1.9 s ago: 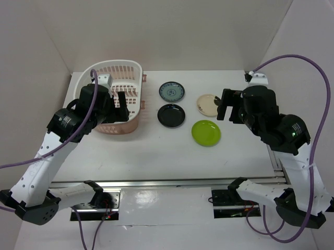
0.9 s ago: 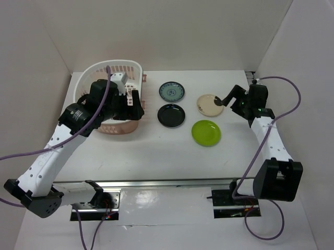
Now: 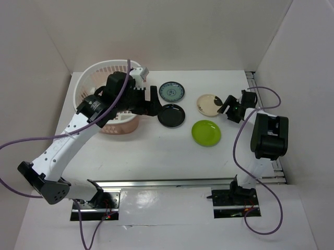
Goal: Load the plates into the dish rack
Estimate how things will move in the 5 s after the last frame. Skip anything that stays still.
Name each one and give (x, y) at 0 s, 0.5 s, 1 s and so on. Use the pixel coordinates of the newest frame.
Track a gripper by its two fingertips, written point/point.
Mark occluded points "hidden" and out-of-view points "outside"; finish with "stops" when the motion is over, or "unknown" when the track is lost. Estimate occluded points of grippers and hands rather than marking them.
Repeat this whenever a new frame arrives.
beige plate with dark patch: (210, 105) (210, 105) (210, 105) (208, 104) (207, 101) (198, 82) (186, 90) (180, 91) (166, 84) (130, 69) hidden
robot's left gripper: (147, 106)/(163, 109) (151, 106)/(168, 109) (153, 105)/(169, 109) (153, 104)/(169, 108) (154, 101)/(171, 105) (164, 88)/(181, 90) (162, 88)/(178, 89) (173, 88)/(173, 88) (160, 83)/(160, 83) (120, 65)/(121, 65) (98, 66)/(98, 66)
robot's right gripper: (218, 111)/(228, 118) (218, 104)/(225, 108) (219, 104)/(223, 107) (219, 106)/(219, 106) (219, 105)/(219, 105) (212, 82)/(212, 82) (196, 86)/(196, 86) (192, 87)/(192, 87) (187, 81)/(195, 82) (180, 86)/(192, 88) (177, 92)/(189, 94)

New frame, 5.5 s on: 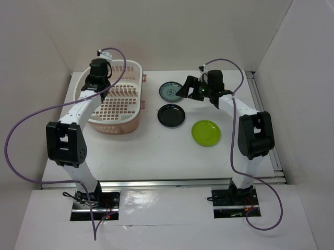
robot's left gripper: (92, 76)/(92, 76) (90, 78)/(90, 78) (93, 81)/(93, 81) (94, 81)/(94, 81) (95, 83)/(95, 83) (95, 84)/(95, 84) (88, 83)/(100, 83) (85, 77)/(102, 76) (95, 54)/(112, 51) (136, 84)/(149, 84) (149, 95)/(160, 97)
robot's right gripper: (177, 94)/(188, 96) (176, 93)/(187, 95) (175, 94)/(187, 96) (175, 93)/(186, 96) (174, 93)/(185, 95) (174, 94)/(185, 96) (174, 94)/(185, 97) (174, 95)/(185, 97) (180, 88)/(192, 90) (183, 96)/(194, 99) (180, 94)/(190, 98)

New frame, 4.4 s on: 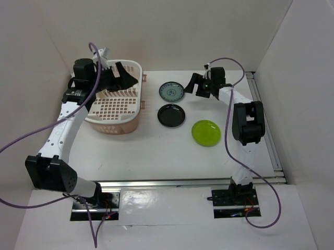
blue patterned plate: (172, 92) (172, 92) (172, 92) (171, 92) (170, 91) (172, 88) (174, 83) (175, 82) (173, 87) (171, 87) hidden
robot's left gripper: (125, 82)/(138, 80) (146, 92)/(158, 94) (159, 102)/(169, 107) (160, 102)/(169, 107) (159, 102)/(169, 107) (157, 100)/(169, 104) (156, 91)/(169, 94) (155, 85)/(169, 89) (158, 87)/(165, 88) (162, 86)/(162, 86) (142, 75)/(143, 75)
robot's right gripper: (184, 91)/(196, 95) (181, 97)/(191, 100) (178, 92)/(186, 96) (179, 92)/(184, 95) (181, 95)/(181, 95) (186, 94)/(186, 94) (192, 71)/(192, 71) (188, 82)/(188, 82) (184, 84)/(184, 84) (178, 84)/(185, 84) (182, 78)/(191, 80)

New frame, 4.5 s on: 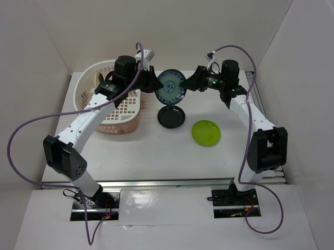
blue patterned plate: (171, 87) hidden hidden hidden hidden (110, 85) stops
robot's left gripper: (162, 85)/(162, 85) (145, 76)/(145, 76) (107, 60)/(108, 60) (98, 70)/(99, 70) (101, 77)/(102, 77) (102, 81)/(103, 81) (103, 84)/(104, 84) (98, 83)/(107, 83) (98, 76)/(114, 76) (111, 63)/(127, 62) (168, 108)/(179, 112)
robot's right gripper: (180, 84)/(184, 84) (181, 79)/(190, 80) (185, 81)/(194, 84) (181, 84)/(189, 87) (180, 85)/(188, 88) (179, 85)/(187, 88) (179, 86)/(186, 89) (179, 86)/(186, 89) (180, 90)/(189, 93) (185, 94)/(197, 98) (206, 108)/(219, 114)

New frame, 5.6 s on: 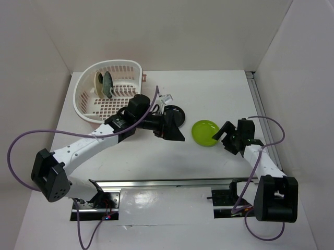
lime green plate: (206, 133) (206, 133) (206, 133) (204, 131) (214, 111) (210, 105) (199, 105) (193, 108) (189, 110) (167, 85) (130, 60)
robot's left gripper: (176, 135)/(185, 139) (179, 141)/(186, 146) (179, 142)/(186, 146) (179, 143)/(186, 147) (184, 133)/(192, 137) (184, 115)/(194, 119) (180, 113)/(190, 115) (177, 109)/(187, 111) (181, 108)/(182, 108) (168, 90)/(168, 90) (122, 60)/(123, 60)
robot's right gripper: (213, 137)/(225, 147) (213, 138)/(222, 147) (214, 137)/(218, 141) (215, 138)/(215, 138) (225, 120)/(225, 120) (227, 111)/(227, 111) (213, 106)/(213, 106) (208, 108)/(208, 108) (203, 108)/(204, 108) (199, 97)/(209, 100) (191, 97)/(202, 100)

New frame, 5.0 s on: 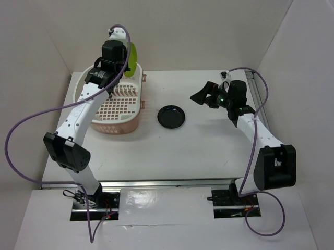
lime green plate: (130, 60) hidden hidden hidden hidden (119, 84) stops
robot's left gripper: (122, 60)/(123, 60) (118, 67)/(118, 67) (110, 70)/(111, 70) (112, 79)/(113, 79) (113, 81)/(113, 81) (114, 83)/(115, 83) (112, 84)/(115, 84) (109, 82)/(118, 82) (108, 70)/(120, 70) (126, 82)/(145, 85) (151, 118)/(164, 125)
robot's right gripper: (191, 97)/(202, 100) (184, 102)/(195, 104) (183, 102)/(193, 105) (182, 101)/(192, 103) (181, 101)/(191, 103) (181, 101)/(191, 103) (181, 101)/(190, 103) (180, 101)/(190, 103) (181, 102)/(191, 104) (182, 106)/(193, 109) (182, 116)/(193, 120)

